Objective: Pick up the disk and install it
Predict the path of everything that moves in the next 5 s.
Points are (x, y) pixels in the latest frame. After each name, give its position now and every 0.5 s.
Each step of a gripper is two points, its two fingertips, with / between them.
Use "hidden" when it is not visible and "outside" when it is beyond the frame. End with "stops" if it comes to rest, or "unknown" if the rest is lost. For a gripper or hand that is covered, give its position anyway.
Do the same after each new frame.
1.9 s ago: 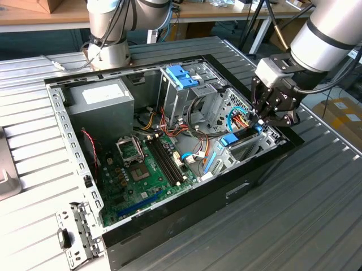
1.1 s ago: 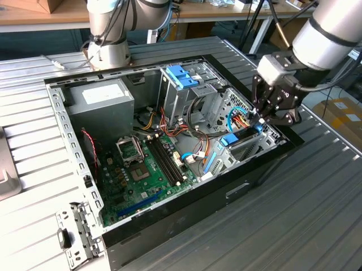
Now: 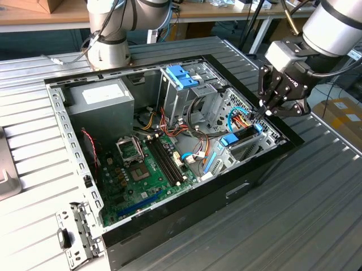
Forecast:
gripper: (262, 115)/(262, 115) (267, 112)/(267, 112) (271, 109)/(271, 109) (271, 109)/(271, 109) (271, 109)/(271, 109) (270, 108)/(272, 110) (268, 105)/(275, 114) (265, 103)/(274, 114) (259, 105)/(268, 117) (256, 107)/(265, 119) (254, 109)/(262, 121)

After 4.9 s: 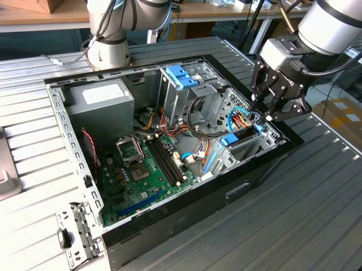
gripper: (254, 109)/(263, 120) (253, 110)/(262, 121) (253, 110)/(262, 122) (253, 110)/(262, 122) (255, 113)/(260, 119) (256, 115)/(258, 117) (256, 115)/(258, 117) (256, 115)/(257, 118) (253, 118)/(255, 120) (252, 121)/(254, 123) (251, 122)/(252, 124)

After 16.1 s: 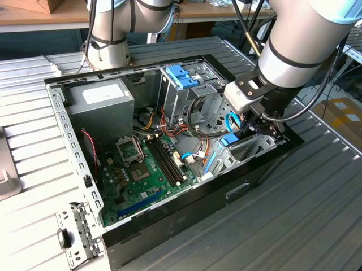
gripper: (248, 125)/(249, 127) (247, 124)/(250, 128) (246, 122)/(251, 129) (248, 119)/(254, 126) (248, 117)/(253, 123) (251, 121)/(251, 121) (247, 125)/(247, 125) (245, 126)/(245, 127) (244, 128)/(244, 128) (244, 128)/(244, 128) (247, 125)/(247, 125)

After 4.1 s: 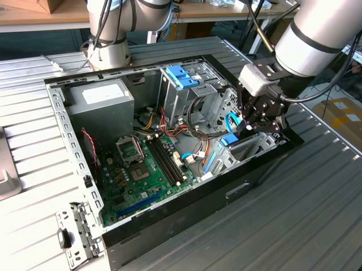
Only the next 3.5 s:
gripper: (244, 129)/(244, 129) (245, 128)/(245, 128) (248, 124)/(248, 124) (251, 121)/(251, 121) (255, 119)/(255, 119) (260, 116)/(260, 116) (264, 113)/(264, 113) (269, 110)/(269, 110)

